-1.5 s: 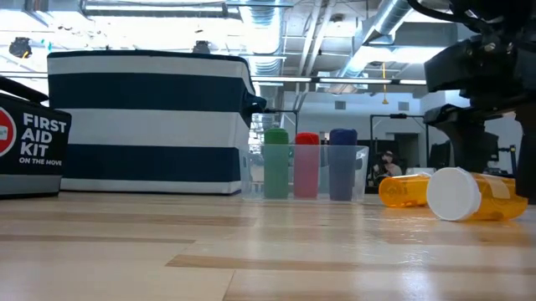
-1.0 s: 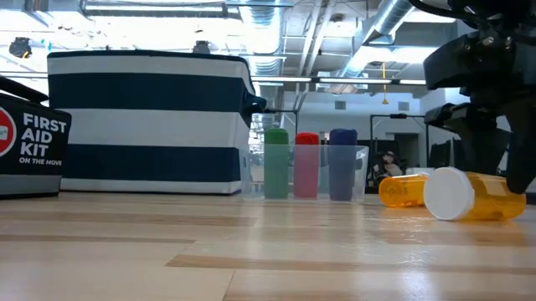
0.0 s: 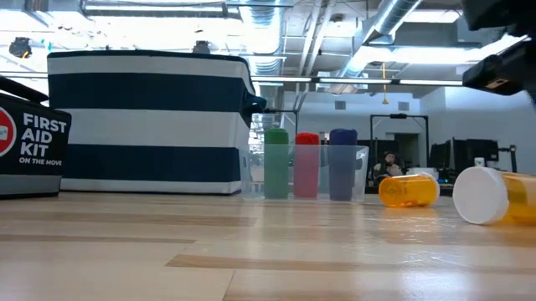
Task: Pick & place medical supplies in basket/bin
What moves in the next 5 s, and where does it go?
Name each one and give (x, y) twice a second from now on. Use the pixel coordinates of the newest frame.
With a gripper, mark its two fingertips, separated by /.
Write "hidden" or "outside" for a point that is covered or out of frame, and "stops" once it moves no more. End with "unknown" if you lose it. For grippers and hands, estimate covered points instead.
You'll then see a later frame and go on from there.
orange pill bottle with white cap: (504, 197) (494, 196) (483, 196) (472, 195) hidden hidden hidden hidden hidden hidden hidden
robot's right gripper: outside outside/(504, 175) outside/(485, 202) (514, 207)/(477, 201) (513, 204)/(482, 200) outside outside outside outside outside outside

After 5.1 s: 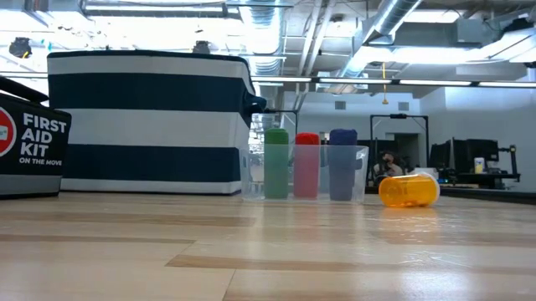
orange pill bottle with white cap: (409, 191) (409, 191) (409, 191) (409, 191) (415, 191) (454, 193) (493, 195) (507, 196) (502, 196) (500, 196) (496, 196)
robot's right gripper: outside outside (529, 101)/(493, 106) (454, 166)/(420, 156) (434, 186)/(405, 177) (465, 189)/(430, 186) (513, 216)/(459, 209) (421, 113)/(409, 123) (476, 139)/(528, 149) (490, 164)/outside (491, 166)/outside

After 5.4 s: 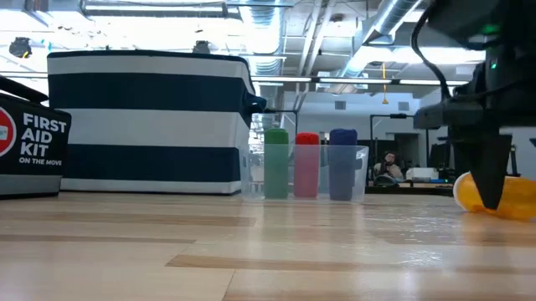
orange pill bottle with white cap: (499, 196) (499, 196) (500, 196) (510, 190) hidden hidden hidden hidden hidden hidden hidden
robot's left gripper: outside outside outside outside outside outside outside outside outside (126, 48)/(116, 35) (136, 79)/(129, 70)
robot's right gripper: (493, 205)/outside (495, 216)/outside (500, 215)/outside outside outside outside outside outside outside outside outside

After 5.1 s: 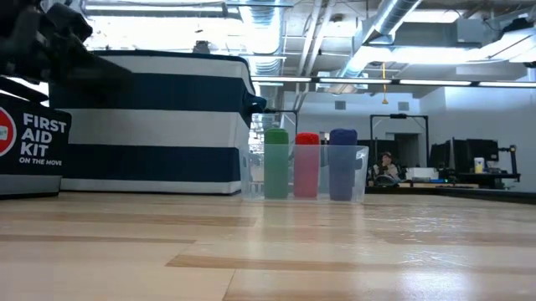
robot's left gripper: (138, 83)/(132, 75) (141, 102)/(135, 97) (141, 111)/(135, 107) (142, 112)/(136, 108) (142, 111)/(136, 107) (143, 110)/(138, 106) (144, 108)/(138, 104) (144, 108)/(138, 104) (144, 109)/(138, 104) (144, 96)/(139, 90) (142, 70)/(137, 62)
robot's right gripper: outside outside/(260, 2) outside/(260, 6) (400, 2)/(379, 30) (448, 29)/(421, 51) (437, 60)/(419, 70) (429, 64)/(414, 79) stops

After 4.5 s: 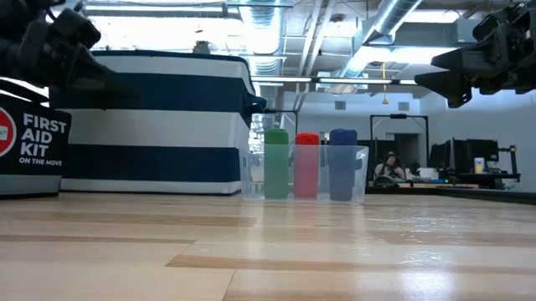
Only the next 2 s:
robot's left gripper: (144, 96)/(139, 90) (142, 70)/(137, 62) stops

